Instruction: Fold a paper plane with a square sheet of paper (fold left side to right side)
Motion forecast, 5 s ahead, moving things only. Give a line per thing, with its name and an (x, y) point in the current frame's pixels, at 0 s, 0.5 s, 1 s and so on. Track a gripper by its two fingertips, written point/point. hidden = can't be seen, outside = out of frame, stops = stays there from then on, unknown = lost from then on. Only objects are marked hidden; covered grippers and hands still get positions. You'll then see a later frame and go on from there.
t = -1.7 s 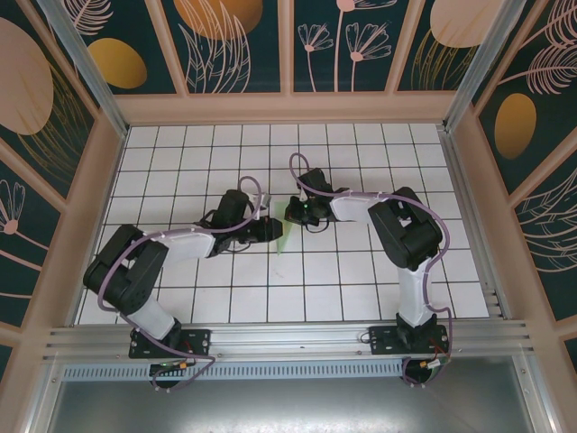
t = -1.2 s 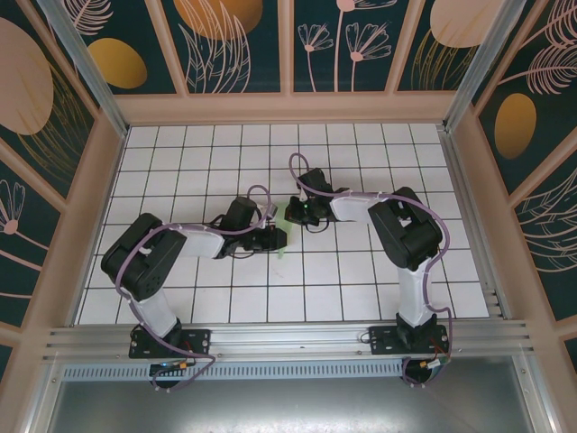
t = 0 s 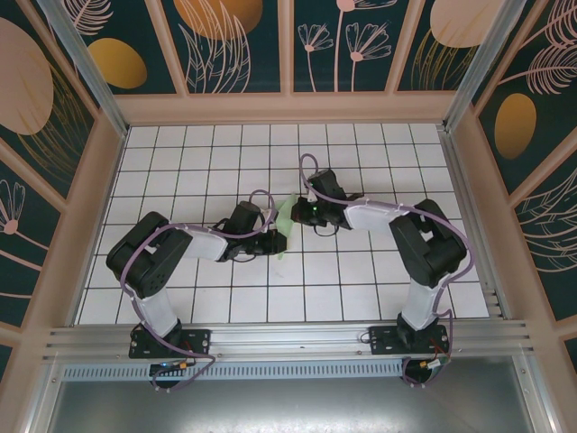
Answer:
robot's right gripper: (293, 216)/(293, 216) (284, 218)/(284, 219) (288, 221)/(288, 221) (293, 215)/(294, 215) (299, 205)/(300, 205) (307, 197)/(307, 197) (287, 206)/(287, 206) (290, 209)/(291, 209) (298, 198)/(298, 198) (304, 191)/(304, 191) (278, 220)/(279, 221)

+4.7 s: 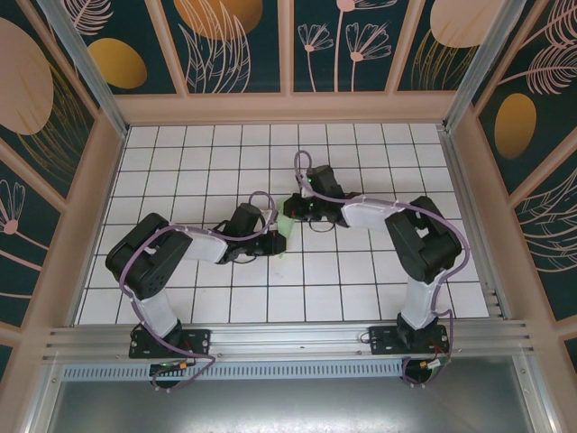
robot's left gripper: (285, 246)/(287, 246) (285, 246)/(287, 246) (285, 246)/(287, 246) (285, 246)/(287, 246) (286, 243)/(287, 243) (286, 251)/(288, 251) (286, 252)/(288, 252) (284, 262)/(287, 262) (287, 235)/(290, 235) (285, 245)/(287, 244) (285, 245)/(287, 245)
robot's right gripper: (284, 210)/(285, 210) (281, 225)/(282, 225) (283, 226)/(284, 226) (289, 217)/(290, 217) (288, 216)/(288, 216) stops

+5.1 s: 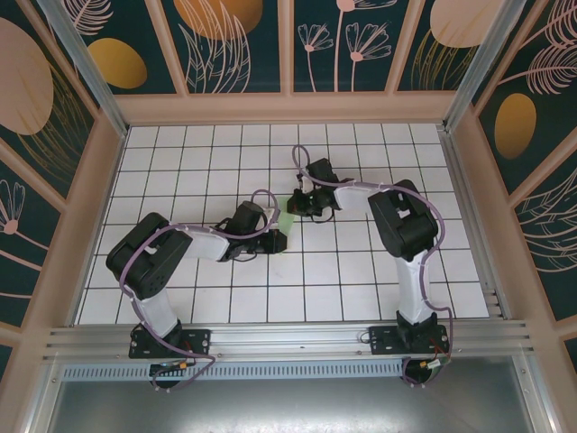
green folded paper: (286, 219) (297, 206) (299, 204) (298, 205) (295, 209) (303, 222) (311, 229) (311, 229) (312, 226) (314, 209) (316, 195)
robot's left gripper: (285, 245)/(287, 245) (285, 245)/(287, 245) (266, 214)/(279, 213) (251, 207)/(266, 204) (243, 206)/(261, 202) (242, 205)/(261, 201) (239, 202)/(261, 198) (238, 203)/(261, 199) (237, 202)/(261, 198) (231, 202)/(258, 199) (229, 204)/(258, 201)
robot's right gripper: (289, 210)/(290, 210) (306, 191)/(306, 191) (307, 174)/(320, 177) (298, 204)/(316, 209) (303, 209)/(304, 209) (330, 228)/(337, 231) (305, 231)/(323, 232) (304, 243)/(320, 243) (312, 242)/(313, 242) (317, 200)/(318, 200) (316, 208)/(319, 208)

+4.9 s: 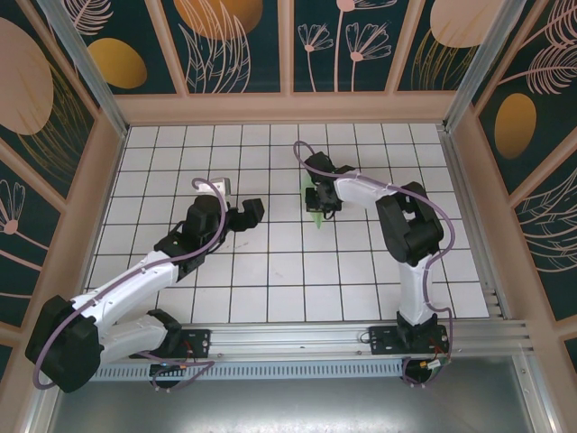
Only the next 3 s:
robot's left gripper: (230, 204)/(258, 201) (228, 205)/(257, 202) (201, 190)/(230, 182) (149, 205)/(182, 191) (154, 205)/(186, 197) (158, 200)/(192, 197) (152, 197)/(185, 192)
robot's right gripper: (317, 207)/(319, 207) (315, 206)/(323, 206) (335, 184)/(360, 185) (409, 210)/(440, 222) (397, 198)/(427, 205) (389, 197)/(419, 201) (387, 197)/(417, 200)

